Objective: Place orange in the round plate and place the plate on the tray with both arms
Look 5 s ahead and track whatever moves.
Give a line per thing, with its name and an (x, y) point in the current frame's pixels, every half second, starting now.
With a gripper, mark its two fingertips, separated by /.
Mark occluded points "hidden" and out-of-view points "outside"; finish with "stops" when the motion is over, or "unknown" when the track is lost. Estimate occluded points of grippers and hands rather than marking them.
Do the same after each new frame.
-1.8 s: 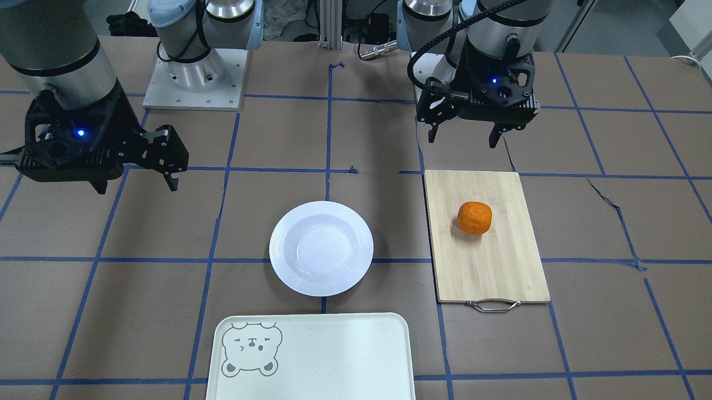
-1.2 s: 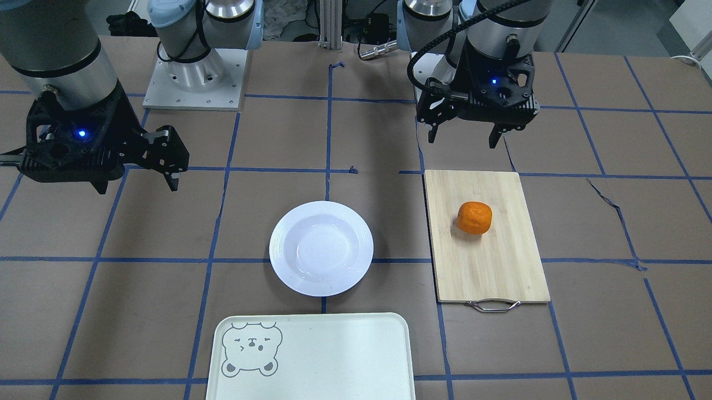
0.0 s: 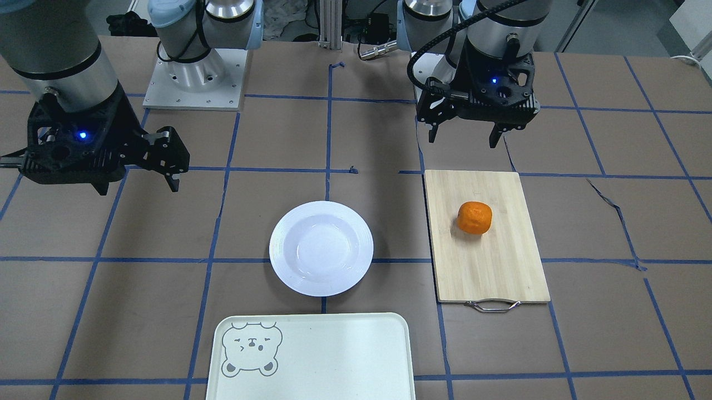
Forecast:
orange: (474, 218) (474, 218) (474, 218) (474, 218) (474, 218) (469, 219) (452, 222) (425, 228) (379, 240) (334, 252) (327, 254)
robot's left gripper: (489, 144)/(434, 140) (496, 156)/(444, 153) (501, 181)/(456, 181) (498, 197)/(457, 196) (498, 211)/(459, 210) (493, 217)/(459, 216) (480, 223)/(450, 223) (427, 223)/(396, 227) (355, 233)/(325, 241) (348, 234)/(309, 242) (389, 208)/(345, 207)
robot's right gripper: (175, 189)/(110, 192) (174, 191)/(109, 194) (174, 192)/(109, 194) (175, 192)/(110, 195) (176, 192)/(111, 195) (176, 192)/(111, 195) (176, 192)/(111, 195) (174, 192)/(110, 195) (174, 193)/(109, 195) (174, 194)/(109, 197) (195, 217)/(138, 219)

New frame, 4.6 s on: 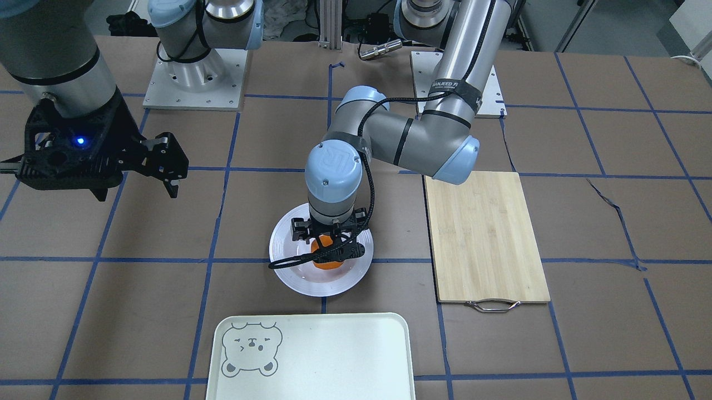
orange: (327, 253) (327, 255) (327, 256) (327, 256) (327, 256) (327, 256) (329, 256) (333, 258) (332, 280) (329, 310) (323, 346)
round white plate: (322, 248) (322, 248) (322, 248) (322, 248) (322, 248) (322, 248) (323, 249) (325, 251) (324, 270) (321, 300) (316, 340)
robot's left gripper: (350, 233)/(310, 240) (398, 199)/(353, 197) (445, 153)/(402, 147) (468, 155)/(414, 147) (482, 163)/(424, 155) (481, 161)/(423, 152) stops
robot's right gripper: (174, 195)/(109, 198) (202, 224)/(147, 225) (255, 243)/(215, 240) (288, 245)/(255, 243) (300, 247)/(270, 246) (305, 246)/(277, 244) (308, 244)/(288, 243) (305, 246)/(292, 245) (298, 256)/(296, 256) (286, 292)/(284, 291) (275, 366)/(272, 365)

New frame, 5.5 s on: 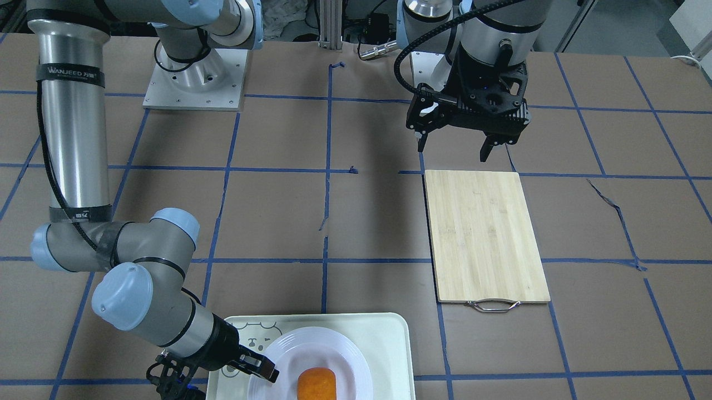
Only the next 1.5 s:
robot's right gripper: (273, 376)/(266, 374) (254, 372)/(216, 360) (203, 295)/(150, 286) (199, 204)/(138, 207)

